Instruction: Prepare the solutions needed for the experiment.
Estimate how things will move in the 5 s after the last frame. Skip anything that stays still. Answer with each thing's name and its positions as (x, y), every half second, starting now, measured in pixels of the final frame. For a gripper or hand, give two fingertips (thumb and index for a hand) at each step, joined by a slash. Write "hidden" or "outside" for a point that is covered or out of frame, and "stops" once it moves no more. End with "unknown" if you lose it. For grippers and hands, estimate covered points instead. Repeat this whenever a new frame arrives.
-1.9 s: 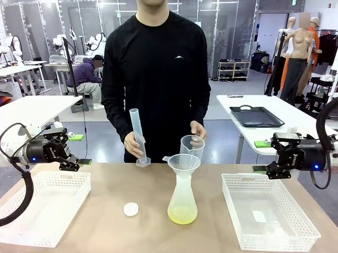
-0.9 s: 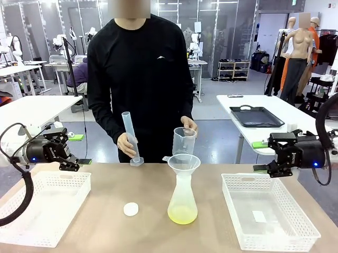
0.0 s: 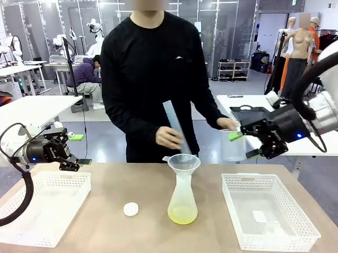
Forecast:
translucent graduated cylinder: (177, 130) (226, 148) (237, 168) (239, 172) stops
clear plastic beaker: (233, 145) (265, 174) (265, 186) (263, 189) stops
hand on the left: (179, 135)/(182, 138) (229, 151)/(232, 155) (237, 171)/(241, 178) (186, 157)/(187, 162) (146, 143)/(145, 148) outside outside outside outside outside outside
hand on the right: (222, 125)/(232, 130) (255, 153)/(268, 158) (264, 166)/(275, 168) (232, 162)/(240, 163) (204, 157)/(209, 159) (197, 158)/(202, 162) (195, 156)/(199, 160) (194, 156)/(197, 159) (196, 158)/(201, 162) (193, 157)/(197, 162) (190, 157)/(194, 162)
robot's right gripper: (246, 158)/(231, 139) (237, 154)/(219, 137) (238, 154)/(220, 136) (219, 156)/(199, 140) (211, 154)/(188, 141) (212, 158)/(188, 145) (209, 169)/(186, 156) (204, 172)/(185, 160) (197, 171)/(189, 166) (194, 169)/(193, 169) (194, 169)/(193, 169)

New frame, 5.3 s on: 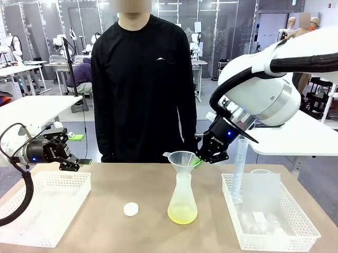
clear plastic funnel: (184, 165) (183, 151) (186, 142) (217, 142) (247, 143) (254, 163) (261, 183) (260, 199) (258, 212) (255, 219) (255, 216)
conical flask with yellow liquid: (183, 201) (183, 201) (183, 201) (183, 201) (183, 201) (183, 201) (183, 201) (183, 201) (183, 201) (176, 194) (169, 182)
hand on the right: (189, 157)/(193, 162) (188, 159)/(192, 163) (187, 159)/(192, 163) (187, 161)/(191, 163) (186, 162)/(191, 163) (187, 162)/(192, 163) (187, 162)/(192, 163) (184, 158)/(188, 162) (181, 162)/(190, 171) (173, 168)/(189, 182) (165, 157)/(172, 171)
robot's right gripper: (194, 167)/(193, 166) (195, 154)/(194, 153) (198, 143)/(198, 143) (207, 142)/(206, 142) (261, 145)/(260, 145) (285, 146)/(284, 146) (280, 179)/(279, 179) (279, 201)/(275, 199) (282, 199)/(267, 191) (285, 199)/(262, 188) (285, 199)/(262, 188)

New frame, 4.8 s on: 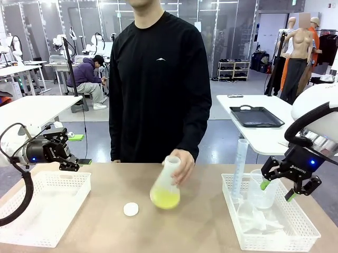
conical flask with yellow liquid: (167, 185) (172, 177) (173, 168) (175, 160) (180, 158) (174, 153) (176, 156) (173, 157) (161, 172) (152, 192) (150, 200)
white screw cap: (131, 209) (131, 209) (131, 209) (131, 209) (163, 132) (173, 129) (175, 132) (172, 134) (159, 147) (151, 167) (148, 177)
hand on the left: (120, 163)/(117, 168) outside outside (137, 200)/(133, 213) (162, 125)/(164, 138) (171, 125)/(175, 133) (169, 124)/(170, 131) (167, 126)/(168, 136) (165, 145)/(159, 155) (161, 167)/(148, 176) (156, 172)/(144, 182)
hand on the right: (164, 163)/(174, 176) (167, 149)/(170, 164) (167, 145)/(173, 155) (166, 140)/(177, 147) (171, 138)/(183, 141) (168, 134)/(176, 136) (168, 137)/(179, 140) (167, 136)/(176, 141) (182, 140)/(177, 145) (202, 149)/(198, 151) (199, 154)/(200, 157)
robot's right gripper: (285, 199)/(262, 188) (285, 199)/(263, 188) (285, 199)/(263, 188) (267, 184)/(247, 172) (246, 177)/(236, 163) (233, 171)/(231, 152) (230, 169)/(231, 148) stops

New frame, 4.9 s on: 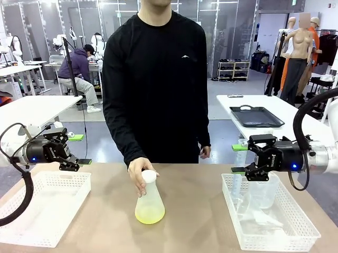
translucent graduated cylinder: (239, 172) (239, 172) (239, 172) (239, 172) (239, 172) (239, 172) (238, 171) (227, 156) (218, 130) (223, 109) (231, 105)
clear plastic beaker: (262, 189) (262, 189) (262, 189) (262, 189) (262, 189) (262, 189) (262, 188) (248, 173) (236, 144) (238, 120) (245, 114)
clear plastic funnel: (255, 213) (255, 213) (255, 213) (255, 213) (255, 213) (255, 213) (253, 213) (238, 192) (227, 155) (235, 128) (245, 123)
white perforated plastic basket: (267, 212) (267, 212) (267, 212) (267, 212) (267, 212) (267, 212) (264, 211) (245, 191) (230, 154) (236, 128) (245, 122)
hand on the left: (158, 175)/(145, 186) (145, 160)/(139, 166) (144, 149)/(143, 152) (167, 148)/(166, 151) (193, 155)/(193, 159) (227, 194)/(226, 202) (248, 220)/(250, 229) (230, 200)/(235, 207) (218, 159)/(220, 166) (234, 131)/(233, 138) (243, 124)/(242, 131)
hand on the right: (201, 153)/(202, 157) (192, 154)/(193, 158) (188, 153)/(189, 156) (190, 143)/(193, 147) (208, 133)/(208, 139) (225, 144)/(222, 151) (229, 156)/(226, 166) (227, 149)/(228, 157) (222, 129)/(227, 134) (224, 111)/(228, 118) (232, 107)/(236, 113)
robot's left gripper: (83, 140)/(91, 161) (83, 140)/(91, 161) (83, 140)/(91, 161) (83, 140)/(91, 161) (83, 140)/(91, 161) (83, 140)/(91, 161) (93, 138)/(105, 153) (100, 141)/(116, 146) (99, 141)/(114, 147) (102, 140)/(117, 138) (108, 138)/(118, 130)

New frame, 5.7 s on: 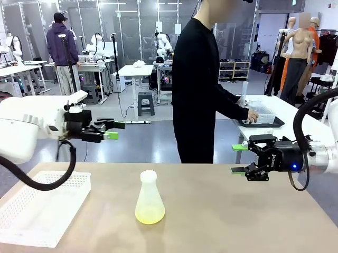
hand on the left: (257, 114)/(256, 121) (258, 114)/(256, 121) (259, 115)/(256, 121) (262, 115)/(258, 122) (264, 115)/(261, 121) (267, 115)/(263, 121) (268, 115)/(265, 121) stops
robot's left gripper: (120, 137)/(127, 126) (142, 143)/(147, 128) (139, 143)/(144, 128) (141, 154)/(149, 138) (135, 176)/(150, 160) (137, 185)/(153, 170) (140, 188)/(156, 173) (145, 190)/(161, 176) (149, 192)/(164, 178) (153, 192)/(165, 181) (158, 188)/(163, 184)

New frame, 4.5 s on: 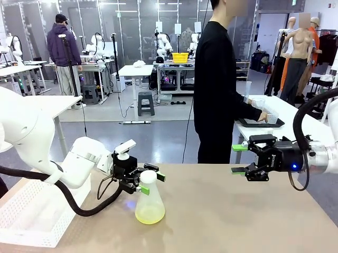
conical flask with yellow liquid: (150, 200) (151, 199) (147, 197) (143, 178) (130, 157) (101, 147) (71, 158) (41, 169) (44, 177) (47, 184) (50, 189)
white screw cap: (148, 177) (150, 174) (146, 172) (142, 154) (129, 131) (97, 121) (65, 132) (33, 143) (37, 153) (40, 161) (43, 167)
robot's left gripper: (153, 192)/(165, 181) (158, 188)/(163, 184) (158, 186)/(161, 183) (156, 166)/(159, 163) (145, 141)/(148, 138) (113, 129)/(115, 126) (78, 138)/(80, 136) (52, 152)/(54, 149) (53, 163)/(55, 159) (57, 170)/(59, 166) (59, 174)/(61, 171)

